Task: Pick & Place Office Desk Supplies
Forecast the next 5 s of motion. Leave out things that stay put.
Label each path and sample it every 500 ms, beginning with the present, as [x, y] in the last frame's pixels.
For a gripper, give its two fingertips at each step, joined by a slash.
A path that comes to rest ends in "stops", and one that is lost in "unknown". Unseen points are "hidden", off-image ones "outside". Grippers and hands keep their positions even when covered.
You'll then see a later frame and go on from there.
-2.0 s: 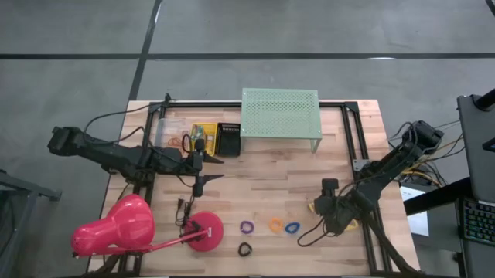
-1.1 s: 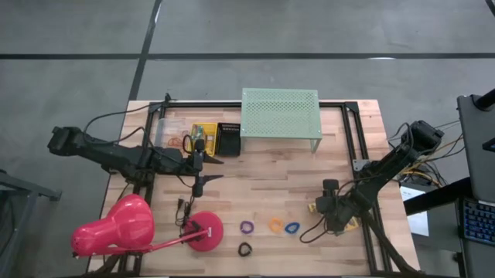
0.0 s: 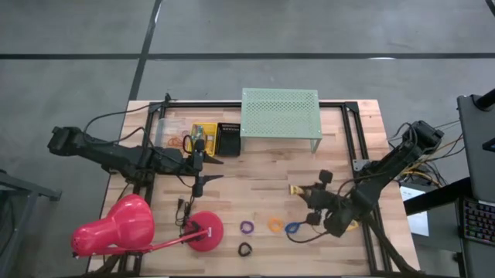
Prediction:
small yellow box: [300, 192] [278, 175] [251, 171] [235, 168] [234, 172] [236, 178] [232, 182] [232, 183] [231, 182] [229, 180] [227, 178]
robot's right gripper: [297, 192]/[298, 187] [274, 176]/[276, 172] [245, 172]/[247, 168] [222, 167]/[226, 163] [231, 174]/[234, 169] [233, 176]/[235, 173] [229, 184]/[230, 180] [229, 184]/[231, 180] [230, 182]/[232, 178] [225, 180]/[227, 176] [225, 180]/[227, 176]

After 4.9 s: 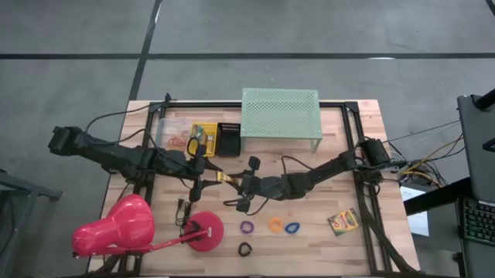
small yellow box: [227, 178] [227, 178] [227, 177] [220, 150] [207, 130] [199, 134] [199, 136] [200, 138] stops
robot's left gripper: [223, 171]/[222, 183] [223, 175]/[222, 179] [223, 175]/[222, 179] [218, 152]/[219, 156] [202, 129]/[206, 132] [202, 137]/[205, 140] [200, 140]/[204, 143] [200, 139]/[207, 146] [211, 139]/[218, 147] [220, 141]/[223, 150] [212, 150]/[210, 161]
robot's right gripper: [225, 180]/[227, 176] [225, 180]/[227, 176] [226, 184]/[229, 175] [232, 185]/[236, 173] [235, 184]/[240, 173] [235, 185]/[240, 173] [235, 184]/[240, 173] [235, 184]/[240, 173] [236, 185]/[240, 173] [259, 196]/[261, 184] [298, 201]/[302, 190]

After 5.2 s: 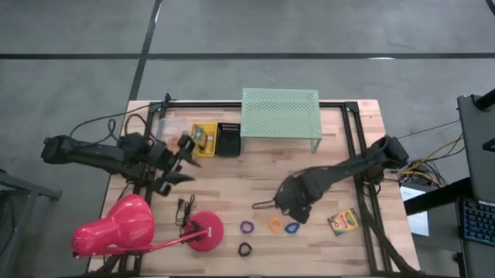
yellow and green crayon box: [343, 222] [343, 222] hidden hidden hidden hidden [298, 202] [273, 196] [254, 193] [237, 192] [235, 191]
robot's left gripper: [202, 167]/[196, 179] [193, 177]/[185, 189] stops
robot's right gripper: [306, 203]/[312, 193] [331, 214]/[339, 205] [340, 221]/[349, 215] [342, 222]/[351, 216] [337, 223]/[346, 217] [318, 212]/[326, 206] [296, 204]/[303, 198] [273, 196]/[279, 190] [247, 195]/[252, 187] [228, 196]/[234, 187] [234, 195]/[239, 186]

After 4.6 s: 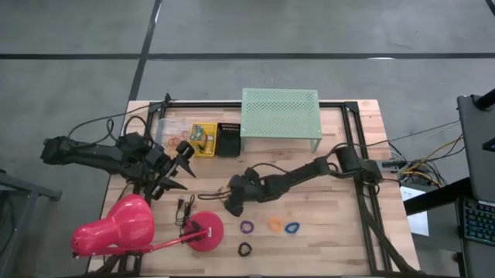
robot's left gripper: [195, 178]/[187, 190] [195, 178]/[187, 189] [206, 172]/[201, 183] [221, 169]/[219, 178] [222, 169]/[222, 177] [219, 171]/[223, 176] [219, 179]/[223, 183] [219, 182]/[223, 186] stops
robot's right gripper: [229, 196]/[234, 187] [234, 196]/[239, 186] [235, 190]/[241, 179] [244, 188]/[250, 179] [248, 185]/[254, 176] [247, 184]/[254, 175] [247, 187]/[253, 179] [247, 187]/[253, 179] [247, 190]/[253, 181] [247, 191]/[252, 182] [253, 192]/[258, 183]

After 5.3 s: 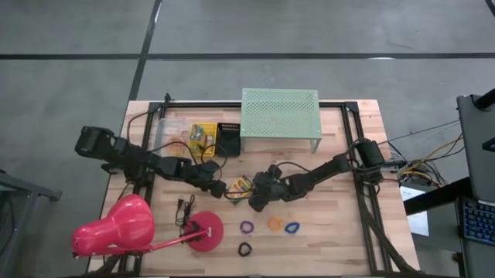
robot's left gripper: [221, 188]/[226, 191] [225, 194]/[230, 196] [225, 193]/[230, 196] [222, 197]/[227, 199] [223, 196]/[228, 198] [223, 196]/[228, 197] [225, 197]/[229, 199] [225, 189]/[230, 191] [230, 184]/[235, 185] stops

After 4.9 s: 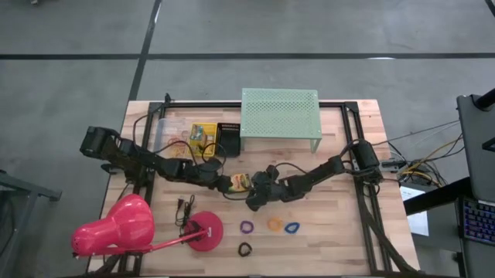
yellow and green crayon box: [237, 184] [237, 184] [238, 184] [234, 180] [213, 156] [191, 126] [207, 131] [210, 133] [210, 135] stops
robot's left gripper: [231, 185]/[233, 185] [231, 185]/[232, 185] [231, 185]/[232, 185] [231, 182]/[232, 183] [211, 164]/[212, 165] [183, 126]/[185, 127] [201, 134]/[203, 136] [207, 136]/[209, 137] [205, 137]/[207, 138] [203, 142]/[205, 143] [205, 141]/[209, 143]
robot's right gripper: [248, 190]/[254, 182] [248, 190]/[253, 181] [264, 187]/[270, 178] [278, 183]/[285, 175] stops

